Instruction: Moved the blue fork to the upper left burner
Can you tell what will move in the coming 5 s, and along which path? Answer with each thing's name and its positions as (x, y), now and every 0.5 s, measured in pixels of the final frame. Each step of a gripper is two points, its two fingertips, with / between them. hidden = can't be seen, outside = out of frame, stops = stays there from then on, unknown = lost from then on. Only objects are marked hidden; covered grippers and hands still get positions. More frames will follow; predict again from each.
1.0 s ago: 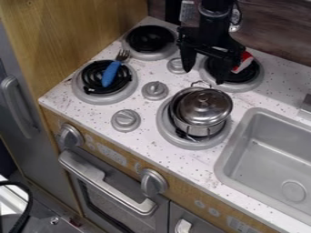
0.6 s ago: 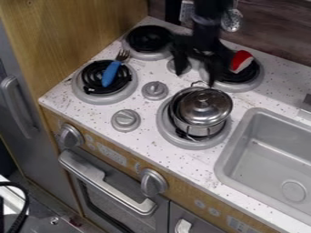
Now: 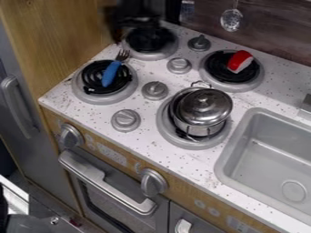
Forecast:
fork with blue handle: (114, 69) (114, 69) (111, 68) (110, 67) (115, 65) (120, 57) (125, 44) (139, 42) (138, 42) (139, 34) (139, 43)
black robot gripper: (117, 44)/(150, 47) (89, 60)/(118, 64) (91, 75)/(118, 78) (96, 77)/(118, 80) (104, 73)/(121, 76) (110, 63)/(127, 66) (114, 44)/(130, 46) (127, 50)/(145, 53) (126, 51)/(143, 53) (129, 44)/(147, 43) (132, 53)/(148, 53)

